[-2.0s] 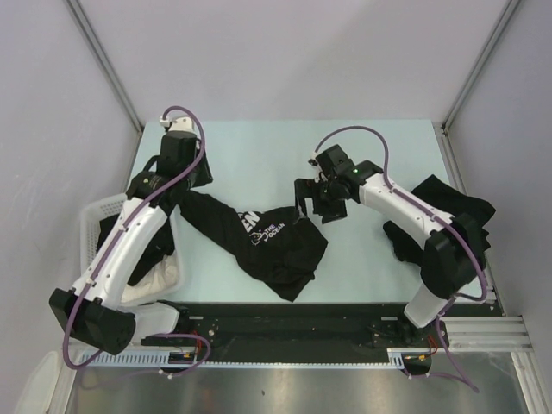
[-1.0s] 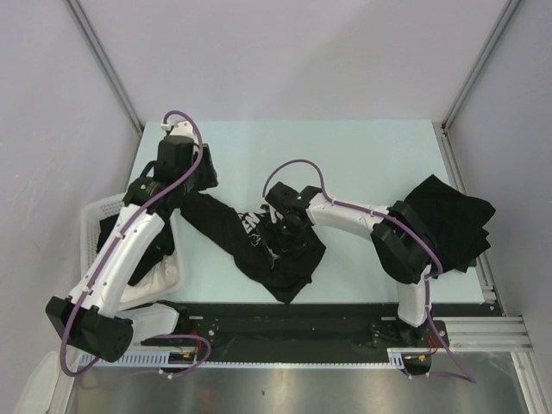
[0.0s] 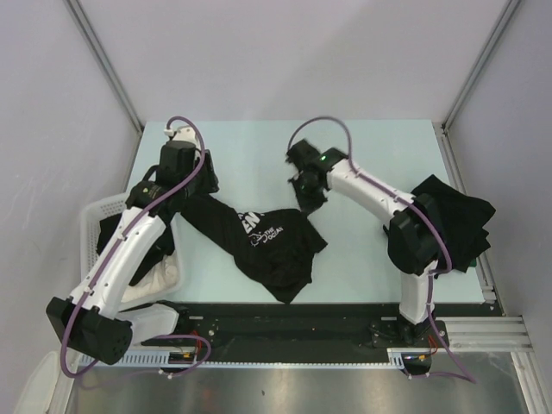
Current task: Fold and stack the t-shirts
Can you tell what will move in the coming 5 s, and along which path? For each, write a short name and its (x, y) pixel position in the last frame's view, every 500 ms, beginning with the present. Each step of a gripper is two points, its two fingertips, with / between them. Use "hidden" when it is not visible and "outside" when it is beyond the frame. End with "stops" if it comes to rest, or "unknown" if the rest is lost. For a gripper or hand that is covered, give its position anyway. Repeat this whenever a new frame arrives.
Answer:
black t-shirt with white print: (261, 241) (280, 219) (291, 208) stops
robot's right gripper: (305, 215)/(305, 215) (368, 157)/(368, 157) (373, 135)/(381, 135) (351, 149)/(369, 151) (333, 202)/(350, 201) (332, 231)/(349, 231) (333, 252)/(349, 252) (323, 253)/(336, 253) (326, 261)/(339, 261) (326, 264)/(335, 264) (327, 264)/(327, 264)

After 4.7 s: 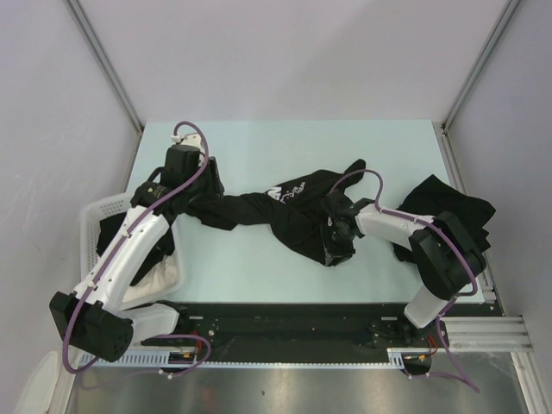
black t-shirt with white print: (291, 211) (294, 206) (296, 201) (299, 196) (296, 201) (305, 205) (313, 213) (316, 217) (316, 217) (315, 217) (306, 210)
robot's left gripper: (207, 191)/(223, 188) (208, 191)/(223, 188) (208, 192)/(223, 189) (211, 192)/(225, 190) (223, 180)/(237, 178) (241, 171)/(254, 169) (247, 180)/(260, 179) (239, 199)/(253, 198) (238, 199)/(252, 198) (246, 202)/(246, 202) (240, 174)/(240, 174)
robot's right gripper: (326, 264)/(333, 264) (327, 264)/(327, 264) (355, 199)/(355, 199) (387, 163)/(387, 163) (384, 212)/(384, 212) (378, 236)/(378, 236) (365, 278)/(365, 278) (360, 284)/(360, 284) (358, 283)/(358, 283) (356, 282)/(356, 282) (354, 256)/(354, 256)

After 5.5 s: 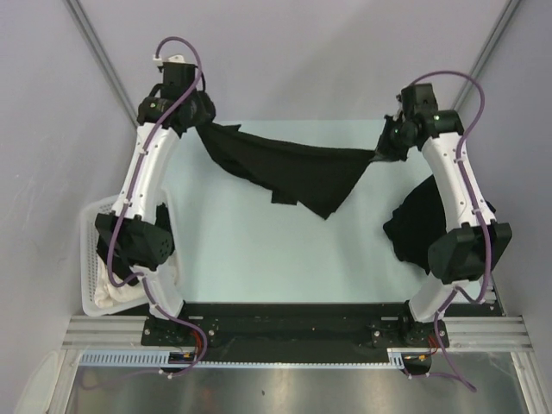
black t-shirt with white print: (288, 167) (278, 165) (296, 173) (304, 183) (301, 187) (301, 187) (301, 187) (301, 187) (301, 187) (301, 179) (301, 152)
robot's left gripper: (196, 117)/(196, 117) (195, 141)/(195, 141) (201, 152)/(205, 151) (203, 160)/(208, 158) (227, 169)/(233, 168) (219, 171)/(232, 166) (218, 182)/(230, 176) (224, 183)/(233, 179) (232, 181)/(232, 181) (228, 147)/(228, 147) (204, 101)/(204, 101)
robot's right gripper: (373, 159)/(373, 159) (382, 133)/(382, 133) (389, 136)/(389, 136) (401, 160)/(401, 160) (393, 182)/(393, 182) (394, 187)/(394, 187) (395, 188)/(395, 188) (395, 189)/(395, 189) (394, 189)/(394, 189) (396, 178)/(396, 178) (411, 129)/(411, 129)

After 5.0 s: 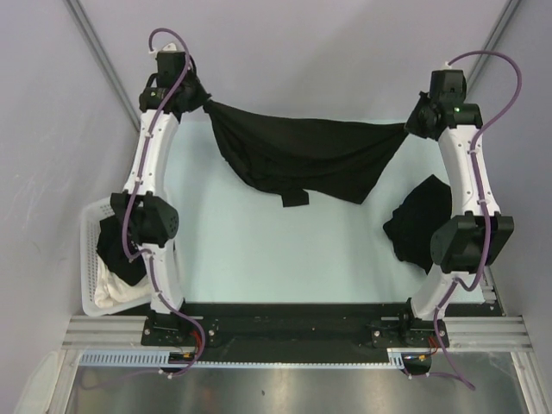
black t-shirt with white print: (301, 153) (297, 140) (291, 127) (295, 115) (293, 97) (289, 118) (292, 189) (290, 226) (286, 235) stops
robot's left gripper: (206, 98)/(206, 98) (175, 101)/(175, 101) (158, 85)/(158, 85) (163, 51)/(163, 51) (180, 44)/(180, 44) (175, 89)/(175, 89) (181, 169)/(181, 169) (192, 227)/(192, 227) (187, 222)/(191, 218) (202, 206)/(205, 203) (202, 203)/(206, 200)
robot's right gripper: (410, 130)/(410, 130) (434, 95)/(434, 95) (442, 72)/(442, 72) (447, 39)/(447, 39) (437, 30)/(437, 30) (435, 66)/(435, 66) (412, 149)/(412, 149) (404, 221)/(404, 221) (400, 219)/(404, 223) (380, 188)/(386, 191) (359, 185)/(364, 187)

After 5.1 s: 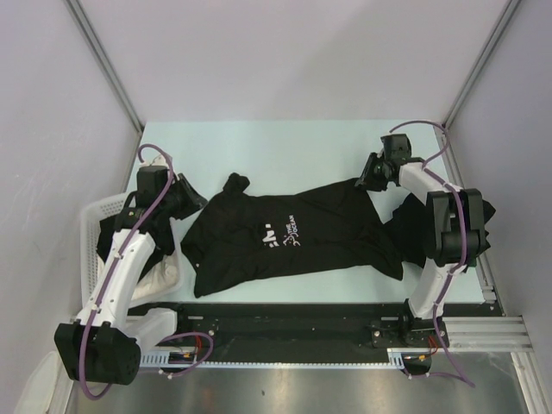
black t-shirt with white print: (286, 235) (286, 235) (286, 235) (286, 235) (286, 235) (286, 235) (287, 233) (292, 226) (302, 216) stops
robot's left gripper: (202, 204)/(206, 201) (202, 205)/(206, 202) (202, 205)/(206, 203) (201, 205)/(206, 202) (201, 205)/(206, 202) (203, 203)/(208, 201) (204, 203)/(209, 201) (202, 202)/(207, 200) (202, 205)/(207, 203) (211, 190)/(216, 188) (234, 165)/(238, 163)
robot's right gripper: (357, 185)/(362, 187) (356, 176)/(361, 178) (358, 177)/(363, 178) (356, 171)/(361, 171) (354, 174)/(359, 175) (357, 178)/(358, 178) (356, 172)/(356, 172) (358, 148)/(358, 148) (376, 143)/(376, 143) (380, 143)/(384, 144) (388, 117)/(393, 118)

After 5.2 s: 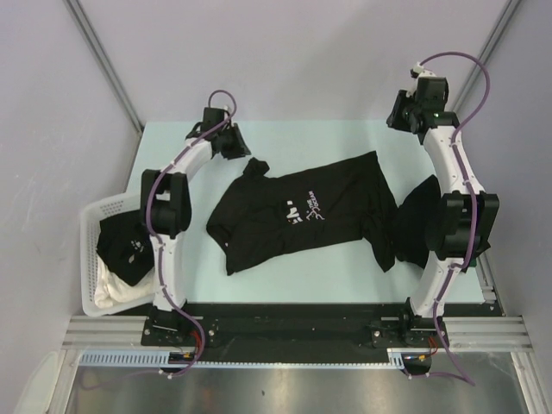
black t-shirt with white print: (304, 214) (304, 214) (304, 214) (304, 214) (304, 214) (304, 214) (304, 214) (300, 211) (294, 208) stops
robot's left gripper: (246, 155)/(251, 153) (261, 159)/(266, 157) (253, 159)/(259, 157) (242, 161)/(248, 160) (240, 159)/(247, 157) (244, 159)/(251, 157) (251, 162)/(251, 162) (241, 152)/(241, 152) (223, 147)/(223, 147) (265, 150)/(265, 150) (272, 163)/(275, 162)
robot's right gripper: (388, 122)/(394, 123) (387, 137)/(393, 138) (387, 137)/(392, 138) (387, 137)/(392, 138) (385, 138)/(391, 139) (386, 138)/(391, 139) (386, 140)/(391, 141) (380, 139)/(385, 140) (370, 137)/(375, 138) stops

